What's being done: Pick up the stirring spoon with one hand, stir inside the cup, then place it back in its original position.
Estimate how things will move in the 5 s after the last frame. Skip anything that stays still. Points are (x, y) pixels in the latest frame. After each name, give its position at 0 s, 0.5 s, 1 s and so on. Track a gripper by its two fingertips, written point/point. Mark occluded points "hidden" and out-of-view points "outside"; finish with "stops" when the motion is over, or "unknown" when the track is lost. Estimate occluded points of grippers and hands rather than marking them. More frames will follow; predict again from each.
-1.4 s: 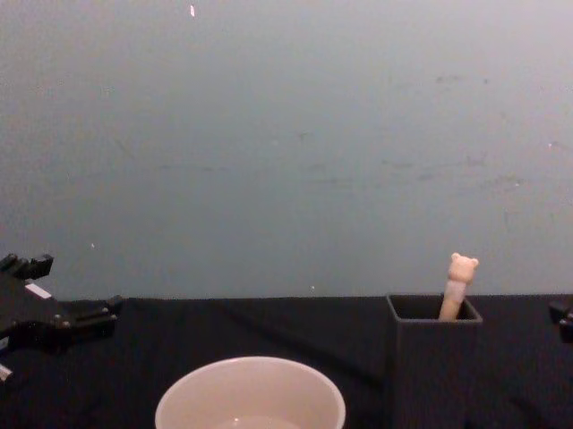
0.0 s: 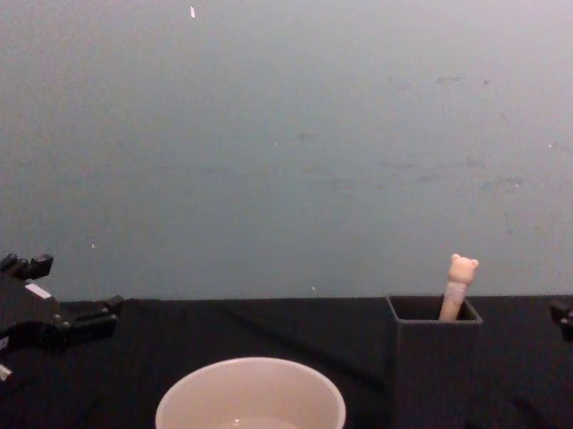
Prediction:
robot's right gripper: (560, 310)/outside outside (552, 314)/outside (491, 297)/(537, 269) (451, 286)/(498, 267) (433, 285)/(480, 270) (431, 280)/(477, 268) (436, 282)/(481, 270) (436, 281)/(481, 269) (439, 279)/(476, 269) (453, 276)/(467, 272)

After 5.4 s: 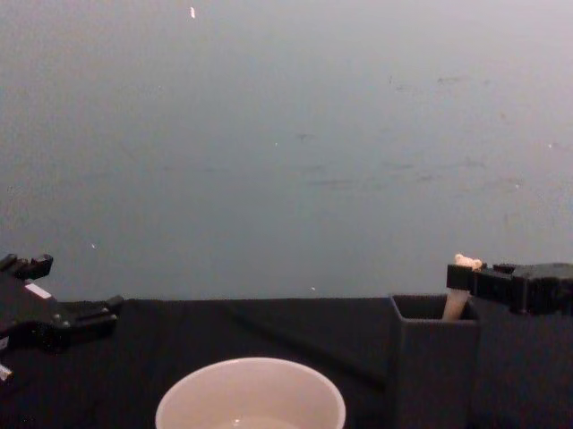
metal spoon with bear-topped handle: (445, 347) (445, 347) (450, 300) (456, 253) (453, 212) (418, 193) (374, 210) (330, 283) (307, 352) (273, 388) (239, 379)
robot's right gripper: (456, 276)/(466, 273) (456, 276)/(466, 273) (455, 265)/(465, 263) (470, 202)/(480, 201) (496, 119)/(506, 122) (474, 84)/(483, 88) (403, 114)/(412, 118) (351, 186)/(361, 185) (319, 259)/(328, 252) (282, 295)/(293, 287) (243, 292)/(255, 284)

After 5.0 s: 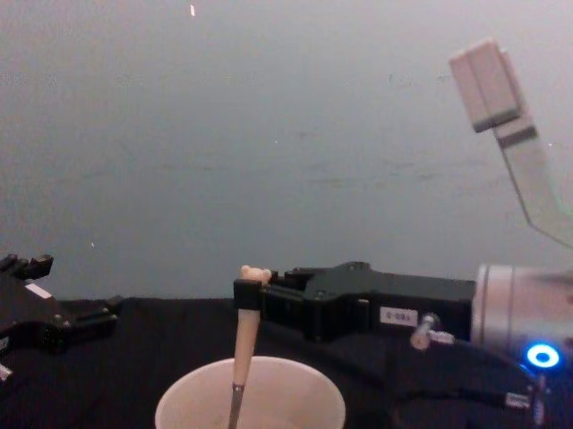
metal spoon with bear-topped handle: (239, 379) (272, 359) (295, 360) (295, 388) (260, 399) (278, 390) (295, 382) (294, 375) (265, 370) (254, 349) (294, 338)
robot's right gripper: (243, 292)/(255, 284) (268, 259)/(280, 254) (310, 270)/(321, 264) (305, 304)/(315, 296) (258, 309)/(269, 301) (260, 281)/(273, 275) (306, 283)/(317, 277) (326, 292)/(336, 285) (295, 298)/(306, 291) (262, 266)/(275, 261) (304, 251)/(316, 247)

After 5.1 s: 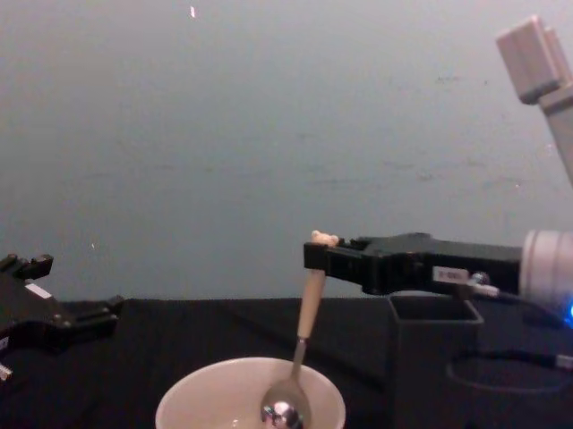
metal spoon with bear-topped handle: (304, 337) (318, 368) (263, 370) (253, 343) (278, 338) (301, 312) (341, 246) (421, 198) (466, 203) (466, 241) (459, 284)
robot's right gripper: (313, 255)/(325, 250) (333, 277)/(343, 271) (274, 279)/(286, 273) (262, 260)/(275, 256) (302, 255)/(313, 252) (313, 227)/(325, 225) (360, 155)/(371, 158) (463, 107)/(473, 112) (515, 115)/(525, 119) (496, 160)/(506, 162) (482, 208)/(492, 208)

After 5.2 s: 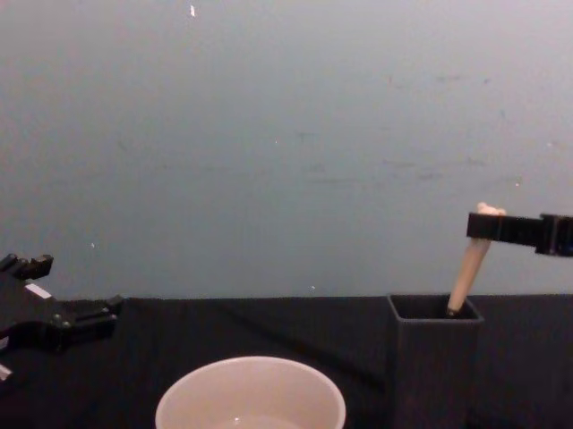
metal spoon with bear-topped handle: (457, 300) (449, 334) (451, 343) stops
robot's right gripper: (476, 225)/(487, 225) (466, 263)/(477, 262) (465, 274)/(475, 273) (464, 272)/(476, 271) (449, 271)/(485, 268) (465, 214)/(523, 211) (539, 246)/outside (552, 314)/outside (552, 311)/outside stops

